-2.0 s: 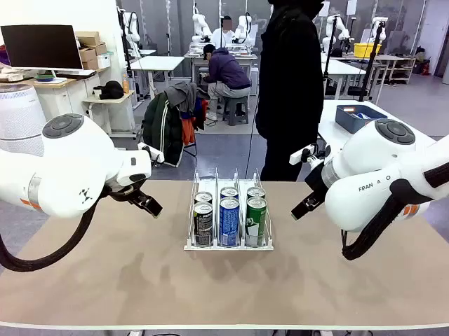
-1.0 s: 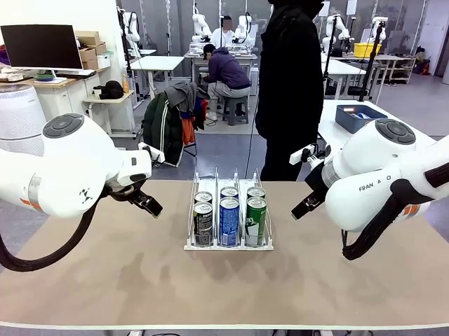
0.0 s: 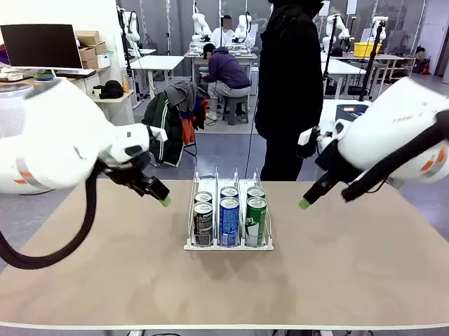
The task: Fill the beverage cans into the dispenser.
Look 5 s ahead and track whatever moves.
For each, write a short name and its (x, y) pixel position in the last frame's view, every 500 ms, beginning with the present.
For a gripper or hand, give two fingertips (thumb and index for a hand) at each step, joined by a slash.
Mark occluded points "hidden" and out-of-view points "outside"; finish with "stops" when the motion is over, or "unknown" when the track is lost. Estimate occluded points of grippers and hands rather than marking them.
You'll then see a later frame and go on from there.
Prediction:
robot's left gripper: (167, 206)/(145, 195) (136, 170)/(119, 157) (114, 148)/(97, 130) stops
robot's right gripper: (318, 193)/(302, 206) (336, 154)/(323, 166) (359, 126)/(345, 137) (355, 129)/(341, 140) (363, 105)/(349, 117) (382, 66)/(367, 72) (385, 59)/(369, 65) (385, 59)/(369, 65) (386, 52)/(368, 56) (395, 35)/(378, 38) (393, 36)/(377, 39)

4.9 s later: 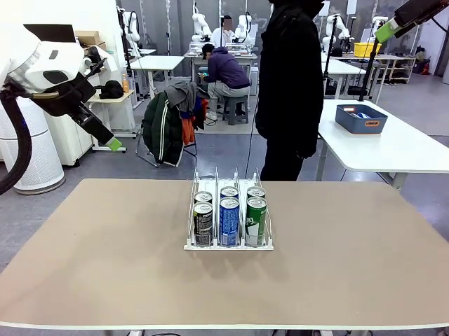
robot's left gripper: (116, 149)/(99, 131) (116, 149)/(99, 131) (112, 132)/(99, 115) (77, 53)/(68, 45) (86, 32)/(69, 23) (83, 31)/(66, 23) (85, 29)/(66, 23) (86, 14)/(67, 6) stops

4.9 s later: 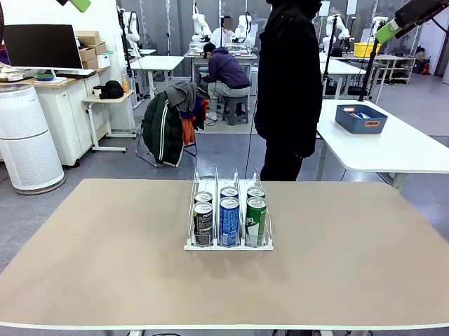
blue plastic basket: (361, 119) (361, 119) (361, 119) (361, 119) (361, 116) (357, 101) (349, 82) (328, 88) (291, 97) (252, 103) (226, 109)
hand on the left: outside outside outside outside (370, 115)/(366, 122) (365, 100)/(362, 106) (352, 81)/(348, 87) (312, 86)/(307, 93) (261, 92)/(255, 100) (215, 91)/(210, 103) (187, 95)/(183, 107)
hand on the right: outside outside outside outside outside outside outside (331, 75)/(340, 74) (308, 85)/(318, 85) (278, 91)/(288, 92) (258, 97)/(268, 100)

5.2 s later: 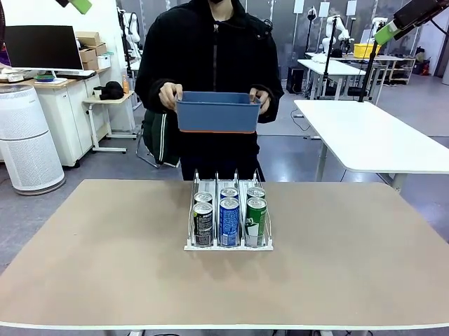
blue plastic basket: (218, 112) (219, 117) (223, 114) (228, 118) (229, 119) (229, 119) (213, 119) (204, 120) (205, 121) (209, 117) (209, 118)
green Chilsung cider can: hidden hidden hidden (230, 114) (229, 111) (229, 106) (268, 95) (295, 88) (303, 87) stops
hand on the left: (180, 99)/(175, 108) (181, 105)/(175, 114) (187, 102)/(179, 111) (193, 106)/(185, 114) (193, 107)/(187, 114) (192, 106)/(187, 114) (180, 104)/(171, 111) (173, 104)/(162, 111) (173, 107)/(163, 114) (177, 106)/(167, 114) (178, 106)/(166, 114)
hand on the right: (252, 100)/(261, 104) (254, 104)/(263, 107) (260, 101)/(268, 105) (244, 97)/(248, 102) (234, 101)/(238, 106) (227, 106)/(230, 111) (259, 93)/(266, 103) (281, 85)/(290, 98) (288, 84)/(299, 98) (286, 83)/(300, 97) (287, 86)/(301, 101)

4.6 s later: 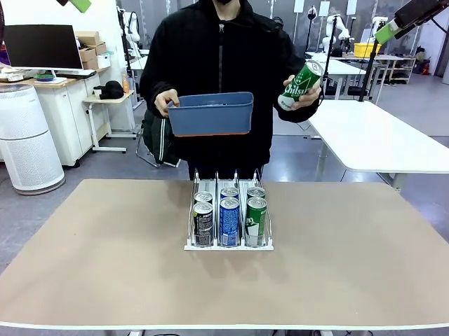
green Chilsung cider can: (300, 85) (303, 89) (307, 93) (310, 94) stops
hand on the right: (285, 83)/(299, 97) (287, 86)/(302, 102) (290, 89)/(304, 105) (293, 91)/(308, 107) (295, 91)/(310, 107) stops
robot's right gripper: (394, 36)/(378, 39) (394, 36)/(378, 39) (394, 36)/(378, 39) (394, 36)/(378, 39) (381, 41)/(365, 44) (350, 57)/(336, 59) (343, 64)/(331, 66) (338, 72)/(327, 73) (335, 75)/(324, 77) (329, 81)/(319, 82) (323, 85)/(313, 86)

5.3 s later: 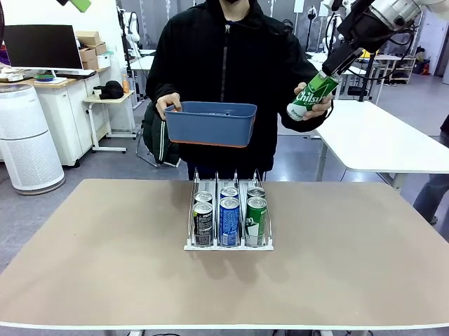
hand on the right: (295, 91)/(312, 107) (297, 90)/(314, 106) (297, 90)/(315, 106) (298, 90)/(316, 105) (298, 90)/(316, 105) (298, 90)/(316, 105) (298, 90)/(316, 105) (301, 87)/(339, 113) (301, 87)/(342, 116) (306, 81)/(351, 117) (267, 104)/(262, 144)

